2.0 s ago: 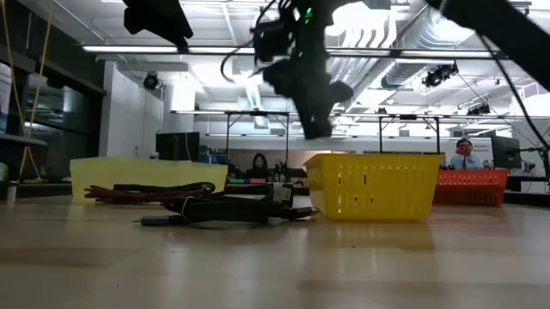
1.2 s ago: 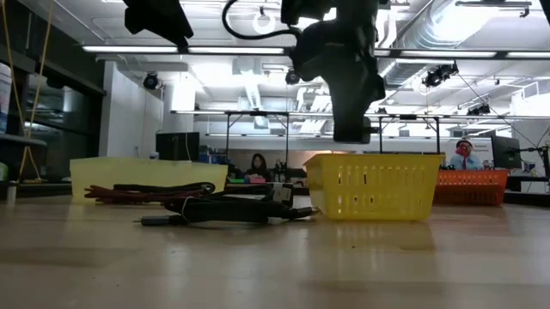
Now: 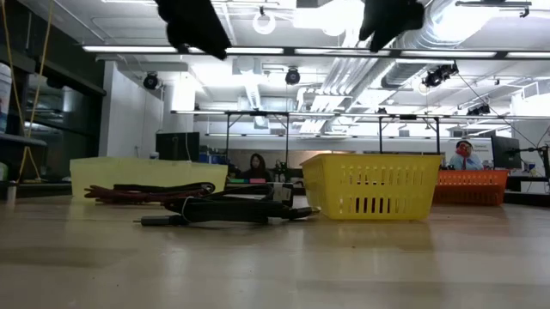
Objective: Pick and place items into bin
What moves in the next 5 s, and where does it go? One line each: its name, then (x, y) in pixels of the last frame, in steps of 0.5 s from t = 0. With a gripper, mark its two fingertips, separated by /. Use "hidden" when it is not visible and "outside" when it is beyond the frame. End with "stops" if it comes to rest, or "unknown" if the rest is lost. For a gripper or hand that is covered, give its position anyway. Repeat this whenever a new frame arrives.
robot's left gripper: (227, 57)/(229, 49) (259, 112)/(259, 104) (260, 157)/(256, 155) (282, 171)/(278, 174) (283, 186)/(282, 194) (288, 183)/(288, 184) (283, 185)/(283, 186) (279, 185)/(280, 190) (284, 173)/(285, 179) (282, 169)/(284, 174) (278, 174)/(279, 175)
robot's right gripper: (362, 42)/(371, 55) (371, 21)/(380, 34) (370, 22)/(379, 34) stops

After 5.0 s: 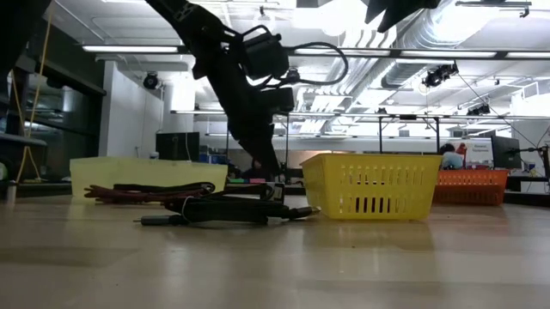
small grey-black charger: (274, 194) (274, 194) (275, 187) (284, 156) (320, 103) hidden hidden hidden hidden hidden hidden
black cable bundle with white tie: (228, 209) (228, 209) (228, 209) (228, 209) (228, 209) (228, 209) (228, 209) (228, 209) (228, 209) (228, 209) (216, 208)
robot's left gripper: (278, 174)/(279, 175) (272, 195)/(272, 200) (273, 197)/(273, 198) (277, 165)/(278, 164) (329, 104)/(326, 97) (346, 94)/(343, 82) (297, 136)/(298, 129) (255, 141)/(255, 139) (237, 151)/(235, 144) (237, 190)/(237, 178) (234, 212)/(233, 209)

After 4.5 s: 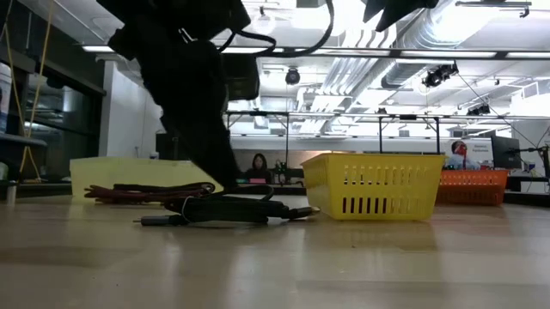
black cable bundle with white tie: (228, 209) (216, 208) (204, 208) (195, 141) hidden hidden hidden hidden hidden hidden hidden
black coiled cable: (164, 191) (164, 191) (164, 191) (164, 191) (164, 191) (164, 191) (164, 191) (164, 191) (164, 191) (164, 191) (192, 158)
robot's left gripper: (237, 190)/(237, 178) (234, 212)/(233, 209) (223, 211)/(223, 211) (194, 142)/(194, 142) (180, 96)/(180, 96) (170, 101)/(173, 101) (173, 103)/(183, 102) (211, 128)/(215, 123) (210, 166)/(213, 165) (204, 194)/(201, 197) (218, 187)/(218, 186)

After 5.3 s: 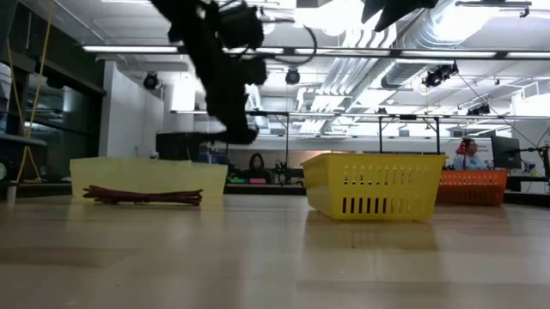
black coiled cable: (209, 138) (187, 113) hidden hidden hidden hidden hidden hidden hidden hidden hidden
red cable bundle: (143, 196) (143, 196) (143, 196) (143, 196) (143, 196) (143, 196) (152, 186) (170, 145) (170, 124) (159, 163) (161, 183)
robot's left gripper: (247, 142)/(248, 142) (202, 124)/(204, 125) (200, 125)/(207, 129) (219, 126)/(221, 124) (202, 160)/(195, 158) (191, 195)/(182, 195) (190, 197)/(189, 197) (241, 114)/(241, 114) (199, 119)/(199, 119) (193, 160)/(193, 160) (187, 168)/(190, 168)

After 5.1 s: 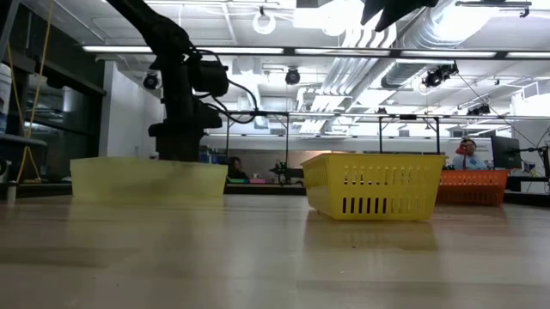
robot's left gripper: (187, 168)/(190, 168) (187, 161)/(196, 160) (222, 87)/(222, 87) (223, 68)/(223, 68) (211, 26)/(211, 26) (176, 27)/(176, 27) (150, 33)/(150, 33) (132, 23)/(132, 23) (141, 42)/(141, 42) (138, 50)/(138, 50) (132, 60)/(132, 60)
robot's right gripper: (363, 25)/(375, 33) (364, 26)/(376, 34) (376, 34)/(388, 39) (375, 33)/(387, 39) (375, 33)/(387, 39) (366, 28)/(376, 38) (335, 40)/(336, 43) (325, 54)/(325, 55) stops

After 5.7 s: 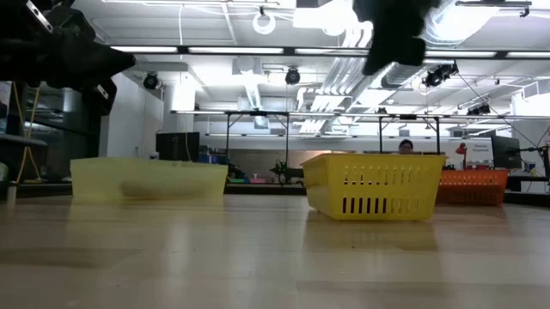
robot's right gripper: (361, 72)/(361, 72) (405, 69)/(405, 69) (421, 70)/(421, 70) (431, 60)/(431, 60) (445, 63)/(445, 63) (449, 49)/(449, 49) (461, 18)/(461, 18) (461, 52)/(461, 52) (453, 61)/(453, 61) stops

